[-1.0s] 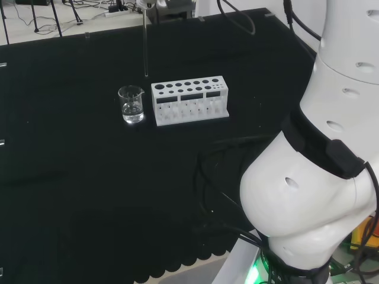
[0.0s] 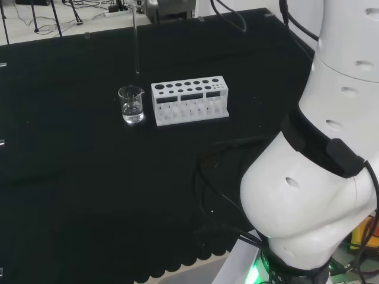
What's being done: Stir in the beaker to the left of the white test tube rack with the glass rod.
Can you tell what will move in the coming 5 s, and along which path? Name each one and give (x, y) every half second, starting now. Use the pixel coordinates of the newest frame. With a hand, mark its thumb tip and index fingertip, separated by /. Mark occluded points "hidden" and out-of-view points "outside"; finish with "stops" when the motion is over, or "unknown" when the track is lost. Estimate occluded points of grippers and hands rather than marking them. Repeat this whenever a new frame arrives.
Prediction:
glass rod: (135, 32) (124, 41) (124, 52) (128, 62) (125, 69) (122, 76) (128, 79) stops
robot hand: outside (125, 12)/(118, 12) (126, 21)/(119, 21) (129, 32)/(122, 32) (126, 40)/(119, 40) (123, 48)/(116, 48) (129, 52)/(122, 52) stops

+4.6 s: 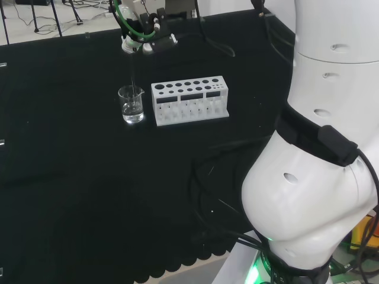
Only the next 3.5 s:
glass rod: (132, 77) (129, 77) (128, 76) (129, 79) (125, 78) (127, 73) (131, 75) (124, 78)
robot hand: (134, 50)/(126, 50) (130, 49)/(123, 49) (129, 49)/(122, 49) (131, 52)/(124, 52) (126, 51)/(119, 51) (128, 46)/(121, 46) (132, 47)/(125, 47) (126, 51)/(118, 51)

